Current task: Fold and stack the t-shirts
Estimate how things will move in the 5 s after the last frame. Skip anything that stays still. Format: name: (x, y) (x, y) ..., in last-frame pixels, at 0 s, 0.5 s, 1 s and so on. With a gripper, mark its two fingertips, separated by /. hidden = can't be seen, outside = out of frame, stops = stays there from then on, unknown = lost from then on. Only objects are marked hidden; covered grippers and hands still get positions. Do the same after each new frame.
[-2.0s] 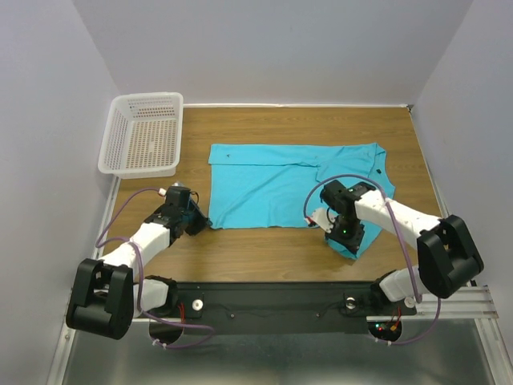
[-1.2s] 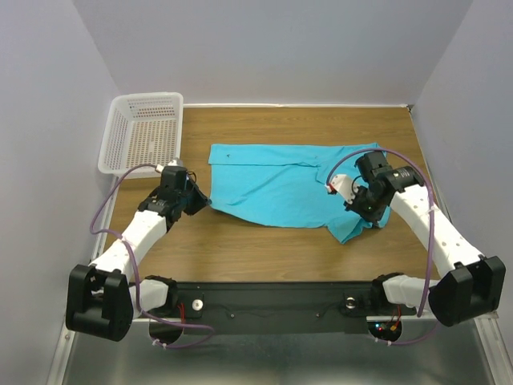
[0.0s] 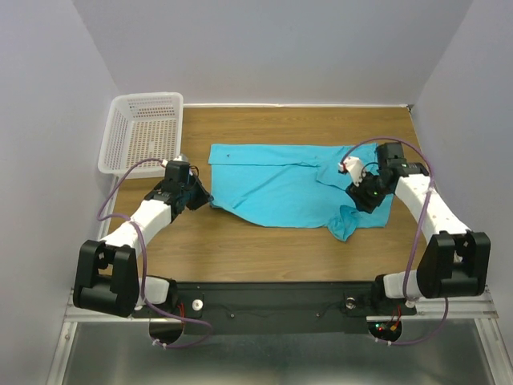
right gripper: (357, 209)/(370, 213) (356, 209)/(360, 216) (354, 209)/(356, 216) (364, 197)/(366, 199) (374, 209)/(376, 211) (381, 206)/(382, 209) (387, 203)/(388, 205) (389, 199)/(389, 201) (389, 194)/(390, 196) (385, 190)/(386, 192) (383, 186)/(384, 187)

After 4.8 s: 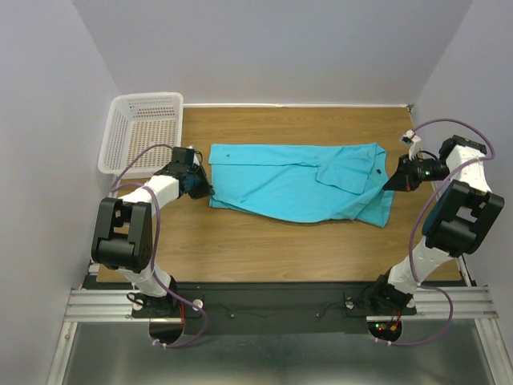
left gripper: (213, 194)/(215, 192) (214, 194)/(216, 192) (213, 194)/(214, 192) (212, 192)/(213, 189) (212, 185)/(214, 183) (212, 184)/(214, 181) (212, 182)/(214, 180) (213, 182)/(215, 180) (207, 174)/(217, 169) (215, 184)/(226, 180) (221, 193)/(232, 189)
right gripper: (382, 188)/(383, 189) (384, 183)/(385, 184) (385, 182)/(385, 183) (386, 177)/(387, 179) (385, 171)/(386, 174) (384, 171)/(385, 173) (384, 171)/(385, 173) (384, 171)/(385, 173) (383, 171)/(384, 173) (381, 170)/(382, 173) (378, 169)/(379, 171)

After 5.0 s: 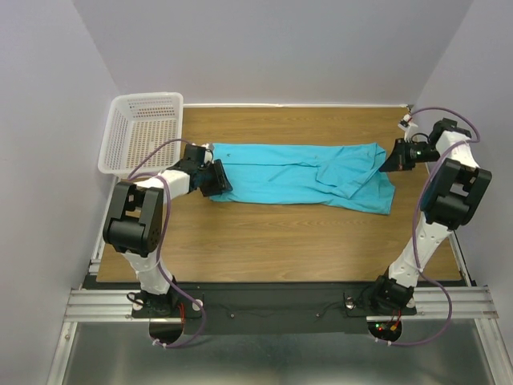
right gripper: (378, 169)/(379, 172) (374, 161)/(375, 163) (368, 153)/(369, 155) (357, 148)/(358, 151) (347, 147)/(348, 150) (343, 146)/(345, 147) (343, 139)/(345, 141) (342, 147)/(347, 148) (340, 159)/(349, 159) (338, 172)/(351, 170) (334, 177)/(346, 175)

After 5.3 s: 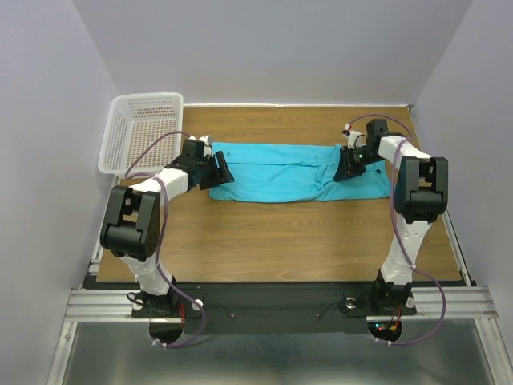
left gripper: (220, 185)/(235, 180) (215, 175)/(230, 168) (214, 182)/(228, 175) (215, 184)/(229, 178) (215, 185)/(229, 180) (215, 190)/(229, 184) (217, 193)/(230, 188) (217, 196)/(231, 191) (217, 195)/(231, 189) (217, 193)/(231, 187) (216, 190)/(230, 185)
right gripper: (334, 180)/(341, 179) (329, 165)/(332, 165) (324, 157)/(326, 159) (317, 156)/(324, 156) (318, 154)/(332, 154) (374, 159)/(387, 160) (365, 172)/(377, 172) (366, 172)/(375, 172) (375, 174)/(380, 175) (378, 177)/(382, 177) (378, 179)/(382, 180)

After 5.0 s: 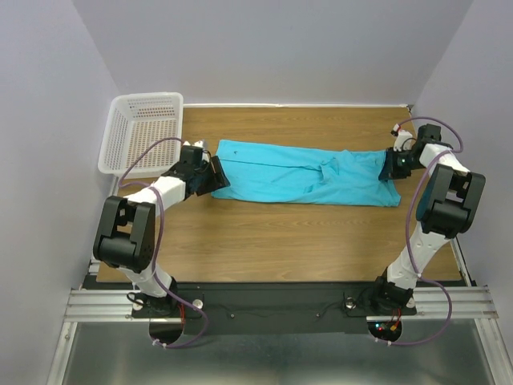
left gripper: (216, 190)/(230, 184) (217, 185)/(231, 179) (219, 186)/(233, 182) (220, 183)/(234, 179) (220, 178)/(233, 173) (220, 170)/(230, 167) (220, 172)/(229, 170) (221, 175)/(229, 172) (223, 174)/(230, 172) (223, 173)/(228, 171) (221, 171)/(226, 169)
right gripper: (378, 179)/(382, 180) (377, 179)/(384, 180) (378, 180)/(384, 181) (381, 179)/(387, 180) (382, 179)/(394, 179) (381, 193)/(393, 195) (389, 201)/(400, 203) (386, 203)/(395, 206) (387, 204)/(394, 207) (390, 204)/(395, 207) (393, 204)/(398, 206)

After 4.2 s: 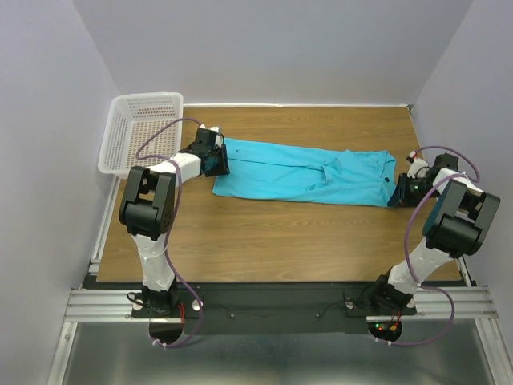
left gripper: (224, 174)/(230, 172) (222, 172)/(228, 170) (221, 171)/(225, 168) (220, 169)/(223, 166) (220, 169)/(223, 166) (220, 169)/(224, 166) (220, 169)/(223, 166) (218, 169)/(222, 165) (219, 169)/(222, 166) (216, 168)/(224, 165) (222, 152)/(232, 149)
right gripper: (387, 205)/(393, 207) (391, 204)/(396, 207) (395, 204)/(399, 206) (398, 204)/(402, 206) (392, 202)/(398, 204) (386, 201)/(394, 203) (387, 203)/(394, 205) (390, 207)/(396, 209) (391, 211)/(395, 213) (394, 212)/(402, 213) (394, 198)/(405, 199)

